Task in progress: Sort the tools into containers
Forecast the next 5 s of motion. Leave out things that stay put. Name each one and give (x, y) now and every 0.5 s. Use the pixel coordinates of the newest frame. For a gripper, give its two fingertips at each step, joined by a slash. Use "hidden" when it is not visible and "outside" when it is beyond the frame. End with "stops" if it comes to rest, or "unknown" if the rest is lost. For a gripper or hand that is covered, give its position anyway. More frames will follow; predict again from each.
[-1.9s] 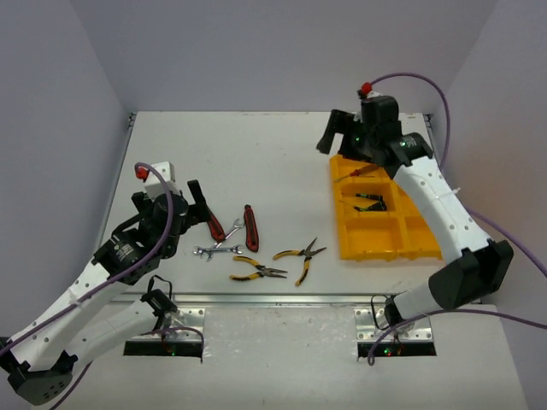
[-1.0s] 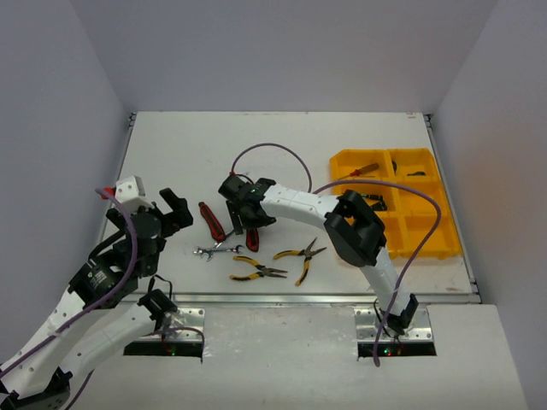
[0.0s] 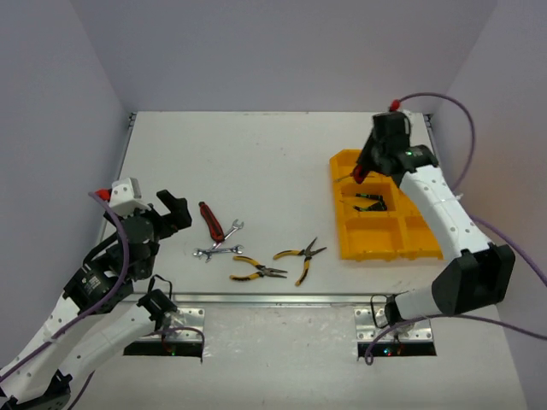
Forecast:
red and black utility knife: (368, 162) (427, 186) (422, 197) (421, 201) hidden hidden hidden (421, 201) stops
red and black utility knife: (212, 222) (212, 222) (212, 222) (212, 222) (212, 222) (215, 220) (252, 206) (284, 198) (325, 189) (382, 180) (419, 186)
robot's left gripper: (151, 208)/(185, 200) (156, 208)/(190, 201) (158, 207)/(192, 201) (185, 209)/(217, 198) (196, 220)/(220, 207) (209, 219)/(216, 215) (223, 198)/(229, 194) (280, 194)/(286, 191) (276, 197)/(295, 191) (211, 182)/(243, 179) (203, 219)/(235, 222)
robot's right gripper: (361, 161)/(370, 165) (427, 182)/(433, 188) (412, 182)/(428, 197) (378, 162)/(400, 175) (336, 196)/(362, 201) (330, 206)/(355, 210) (308, 217)/(325, 217) (279, 221)/(292, 221) (278, 217)/(281, 217) (382, 188)/(386, 190) (412, 195)/(416, 197)

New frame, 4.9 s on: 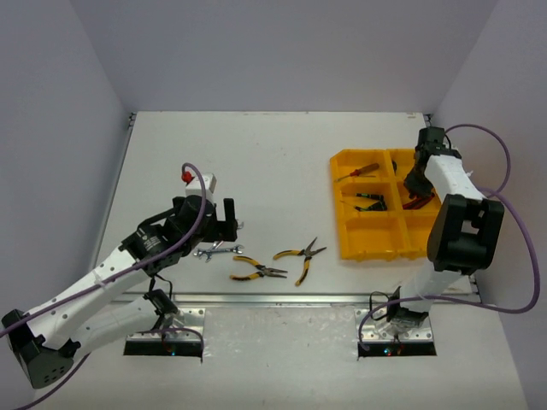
red and black utility knife: (420, 184) (417, 194) (417, 195) (417, 195) (417, 197) (417, 200) hidden hidden hidden hidden hidden
robot's left gripper: (203, 219)/(235, 222) (206, 214)/(238, 219) (205, 214)/(237, 217) (200, 212)/(232, 214) (201, 211)/(232, 214) (202, 211)/(233, 215) (190, 210)/(222, 210) (196, 215)/(228, 209) (198, 234)/(221, 212) (217, 256)/(230, 235) (218, 251)/(225, 239)
robot's right gripper: (413, 192)/(417, 195) (403, 189)/(423, 201) (404, 172)/(427, 189) (406, 184)/(406, 184) (419, 183)/(419, 183) (424, 192)/(424, 192) (366, 147)/(395, 158) (329, 210)/(359, 210) (335, 227)/(362, 224) (330, 236)/(355, 231) (328, 238)/(353, 232)

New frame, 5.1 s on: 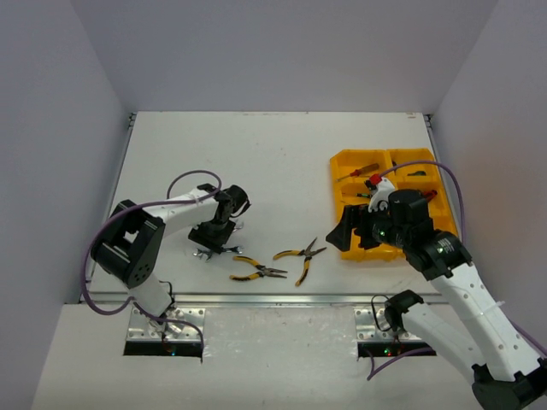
small silver wrench: (218, 250) (218, 250) (218, 250) (224, 234) (276, 213) (339, 214) (370, 226) (373, 235) (371, 241) stops
robot's left gripper: (218, 252)/(225, 241) (215, 258)/(220, 249) (218, 253)/(219, 252) (221, 237)/(221, 235) (270, 203)/(272, 202) (347, 199)/(348, 200) (370, 231)/(371, 232) (379, 224)/(384, 232) (329, 183)/(354, 201) (197, 218)/(226, 219) (207, 240)/(229, 244)
robot's right gripper: (328, 238)/(352, 233) (326, 237)/(351, 232) (326, 237)/(350, 232) (326, 237)/(351, 232) (351, 216)/(381, 216) (403, 202)/(440, 209) (405, 209)/(442, 215) (398, 212)/(435, 217) (394, 211)/(431, 215) (368, 219)/(402, 218) (356, 223)/(386, 219)

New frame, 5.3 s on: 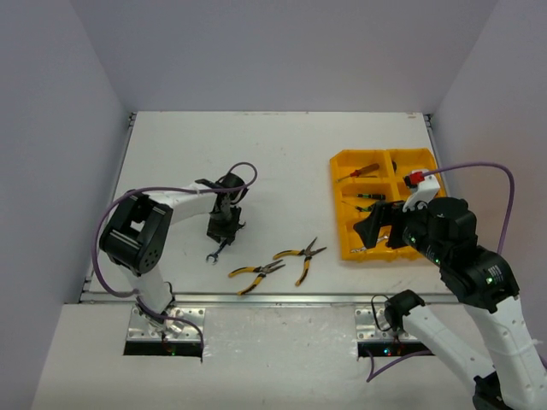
large silver wrench: (226, 242) (227, 241) (236, 238) (256, 233) (292, 229) (331, 223) (364, 223) (377, 233) stops
robot's left gripper: (222, 242)/(228, 244) (228, 243)/(229, 243) (237, 240)/(238, 240) (257, 229)/(258, 229) (293, 234)/(294, 235) (293, 224)/(315, 232) (236, 206)/(267, 213) (224, 225)/(254, 235) (229, 229)/(258, 240) (215, 212)/(248, 216) (185, 212)/(219, 212)
robot's right gripper: (355, 225)/(386, 219) (352, 225)/(381, 218) (334, 226)/(359, 221) (303, 221)/(322, 223) (296, 208)/(307, 214) (304, 217)/(304, 217) (376, 211)/(376, 211) (383, 218)/(387, 221) (375, 196)/(400, 214) (335, 218)/(364, 224) (303, 252)/(334, 256)

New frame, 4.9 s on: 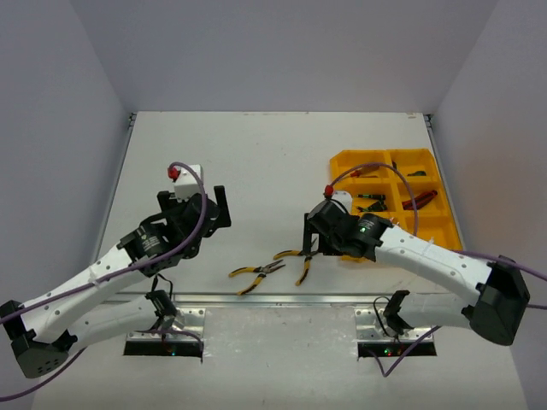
yellow and black pliers: (302, 259) (302, 259) (302, 259) (313, 231) (403, 201) (424, 224) (421, 232) stops
yellow and black pliers: (256, 275) (256, 275) (256, 275) (256, 275) (256, 275) (256, 275) (256, 275) (256, 275) (256, 275) (258, 273) (272, 259)
robot's left gripper: (186, 206)/(221, 205) (190, 211)/(224, 213) (191, 210)/(225, 213) (191, 210)/(225, 213) (191, 210)/(225, 213) (192, 210)/(226, 213) (193, 211)/(227, 214) (213, 221)/(244, 230) (229, 258)/(254, 272) (241, 276)/(247, 280) (261, 265)/(262, 265)
robot's right gripper: (306, 248)/(337, 249) (302, 268)/(315, 271) (305, 273)/(306, 273) (308, 242)/(309, 242) (406, 219)/(407, 220) (415, 237)/(416, 237) (410, 233)/(424, 253) (382, 184)/(407, 202) (362, 200)/(387, 211) (356, 203)/(379, 210) (344, 209)/(360, 217)

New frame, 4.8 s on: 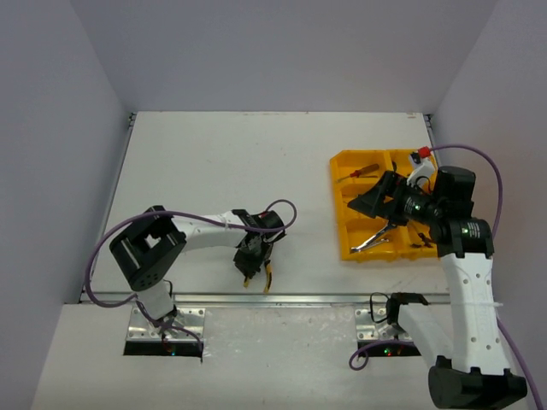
yellow and black pliers: (261, 267) (294, 242) (309, 238) (340, 226) (393, 213) (432, 217) (421, 228) (423, 233) (421, 234) (421, 234) hidden
robot's left gripper: (249, 274)/(250, 275) (284, 252)/(285, 253) (305, 251)/(306, 251) (291, 239)/(314, 250) (230, 214)/(262, 222) (218, 221)/(248, 232) (220, 222)/(250, 233) (219, 221)/(250, 232) (217, 220)/(248, 230) (175, 213)/(209, 209) (149, 213)/(185, 203)
robot's right gripper: (350, 204)/(370, 210) (331, 221)/(343, 228) (306, 242)/(315, 245) (314, 238)/(317, 239) (402, 204)/(403, 206) (428, 212)/(428, 215) (415, 226)/(415, 229) (415, 219)/(413, 234) (429, 189)/(429, 219) (371, 190)/(398, 198) (399, 224)/(437, 224)

